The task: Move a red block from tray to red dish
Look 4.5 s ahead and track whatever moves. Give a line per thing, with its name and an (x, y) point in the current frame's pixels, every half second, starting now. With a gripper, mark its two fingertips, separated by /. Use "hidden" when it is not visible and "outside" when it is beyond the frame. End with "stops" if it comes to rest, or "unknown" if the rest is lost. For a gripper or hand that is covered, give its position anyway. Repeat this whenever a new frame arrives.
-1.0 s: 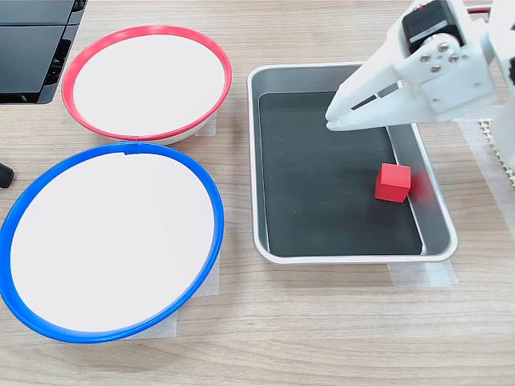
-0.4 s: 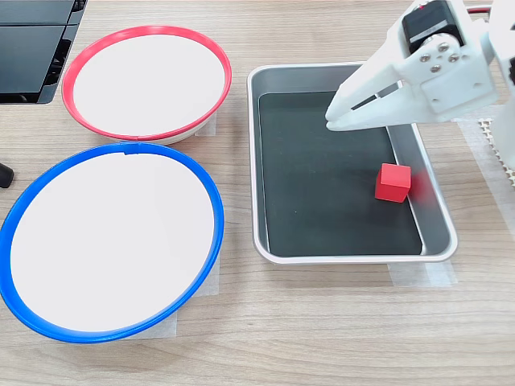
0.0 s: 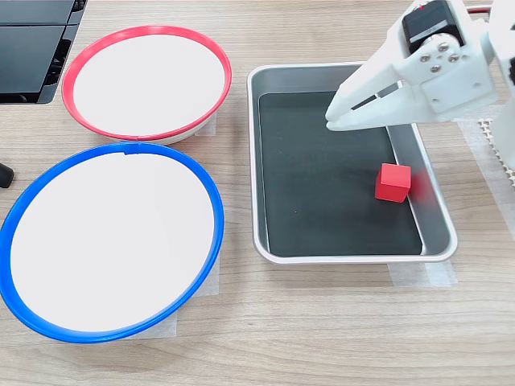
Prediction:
red block: (393, 183) (393, 183) (393, 183) (388, 171) (267, 98) (182, 92) (154, 107) (150, 109) stops
white robot gripper: (327, 126)/(327, 117) (345, 121)/(341, 114) (392, 180)/(398, 134) (391, 182)/(392, 147) (268, 113)/(270, 85) (174, 90)/(188, 69) (140, 32)/(138, 18) (251, 71)/(250, 59) (327, 126)/(326, 117) (327, 127)/(327, 118)

